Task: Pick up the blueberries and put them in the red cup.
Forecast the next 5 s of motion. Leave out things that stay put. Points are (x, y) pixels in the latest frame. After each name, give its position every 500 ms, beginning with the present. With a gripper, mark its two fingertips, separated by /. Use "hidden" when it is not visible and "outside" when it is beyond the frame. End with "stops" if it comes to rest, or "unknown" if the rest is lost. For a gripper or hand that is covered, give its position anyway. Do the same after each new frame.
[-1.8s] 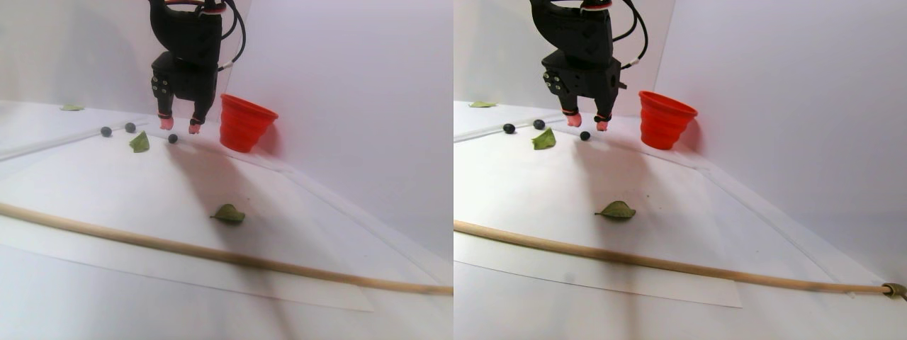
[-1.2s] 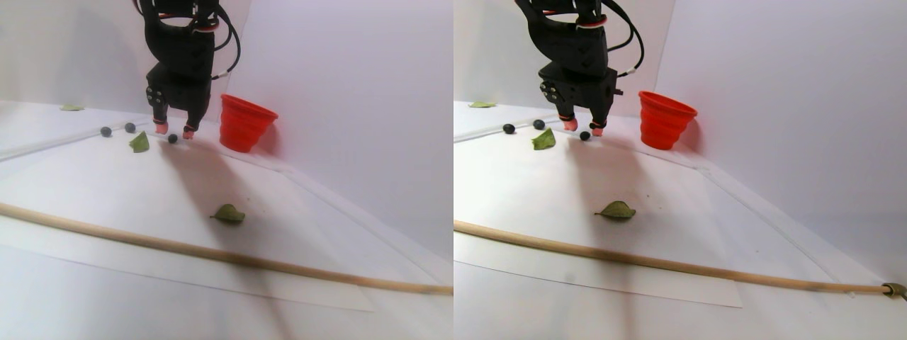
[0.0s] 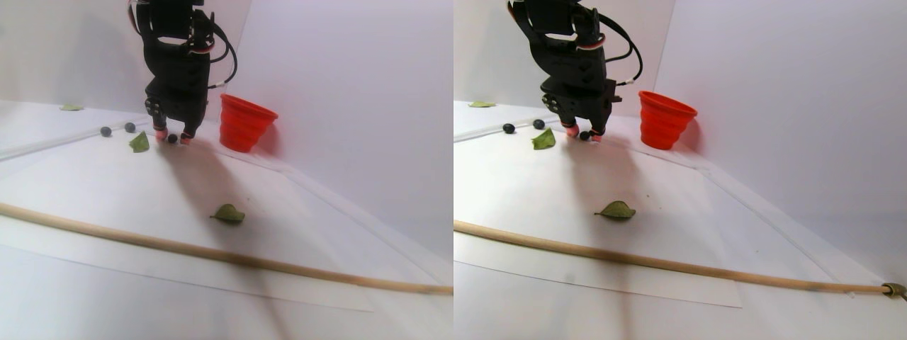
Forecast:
blueberry: (173, 139) (173, 139) (174, 140) (175, 135) (176, 127) (185, 117) (197, 109) (209, 97) (221, 88) (235, 76) (244, 69)
black gripper with pink fingertips: (162, 139)/(186, 143) (163, 140)/(186, 143) (164, 140)/(185, 143) (165, 135)/(185, 138) (166, 127)/(186, 130) (175, 117)/(194, 118) (187, 110)/(206, 110) (200, 99)/(218, 99) (211, 89)/(231, 89) (225, 78)/(244, 78) (232, 74)/(251, 74)

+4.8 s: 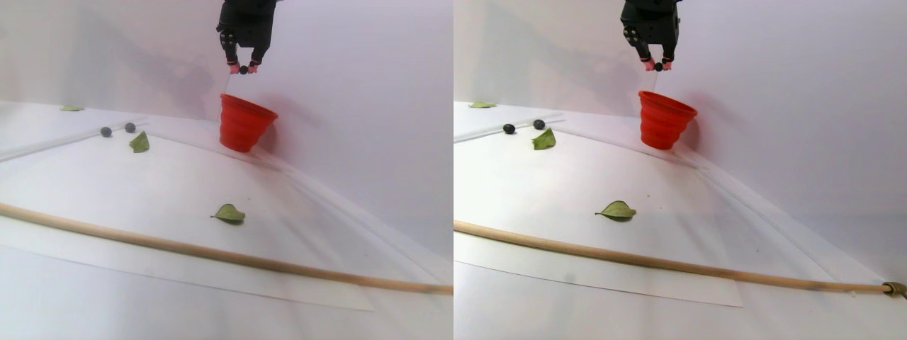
black gripper with pink fingertips: (234, 71)/(252, 71) (229, 78)/(249, 78) (224, 86)/(246, 86) (214, 88)/(236, 88) (194, 89)/(216, 90) (173, 96)/(196, 99) (151, 96)/(175, 101) (132, 103)/(158, 108) (120, 114)/(147, 119) (113, 125)/(143, 132) (113, 122)/(140, 129)

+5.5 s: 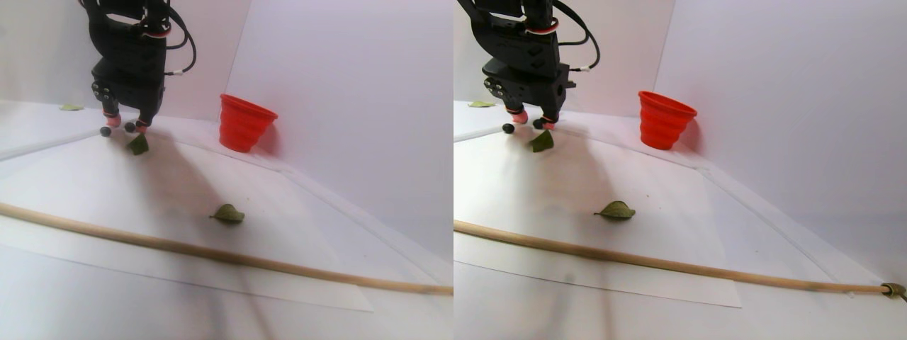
blueberry: (130, 127) (130, 127) (130, 127) (133, 127) (133, 127) (135, 116) (150, 109) (167, 99) (183, 97) (198, 93) (213, 84)
black gripper with pink fingertips: (113, 126)/(142, 132) (115, 126)/(143, 131) (116, 126)/(143, 130) (122, 127)/(143, 132) (122, 127)/(143, 132) (123, 116)/(145, 120) (140, 109)/(160, 113) (157, 98)/(177, 102) (173, 96)/(192, 99) (188, 93)/(207, 94) (203, 84)/(222, 85)

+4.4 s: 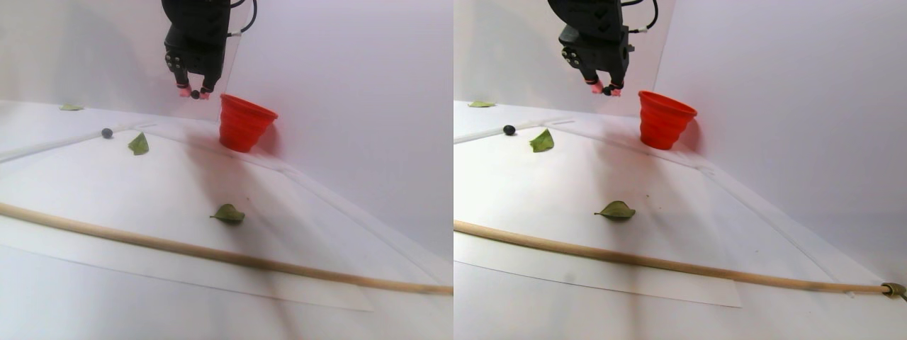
blueberry: (196, 95) (210, 85) (224, 76) hidden hidden hidden hidden hidden hidden hidden hidden
black gripper with pink fingertips: (186, 95)/(204, 96) (200, 86)/(219, 87) (214, 77)/(234, 77) (223, 76)/(243, 76) (229, 79)/(250, 79) (225, 81)/(246, 81) (210, 80)/(232, 81) (190, 82)/(213, 84) (173, 88)/(196, 91) (154, 94)/(179, 97) (133, 96)/(158, 101)

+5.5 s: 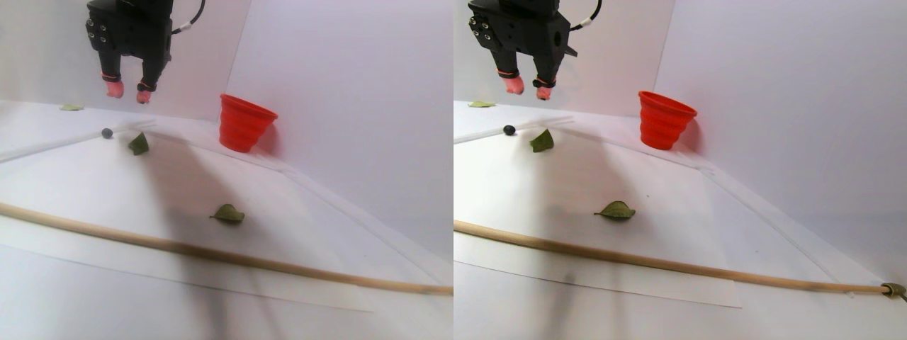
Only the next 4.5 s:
black gripper with pink fingertips: (115, 96)/(143, 102) (104, 111)/(134, 117) (93, 126)/(125, 132) (93, 127)/(124, 132) (94, 129)/(124, 135) (94, 131)/(123, 138) (97, 133)/(122, 140) (99, 133)/(122, 140) (100, 129)/(123, 135) (98, 122)/(123, 127)

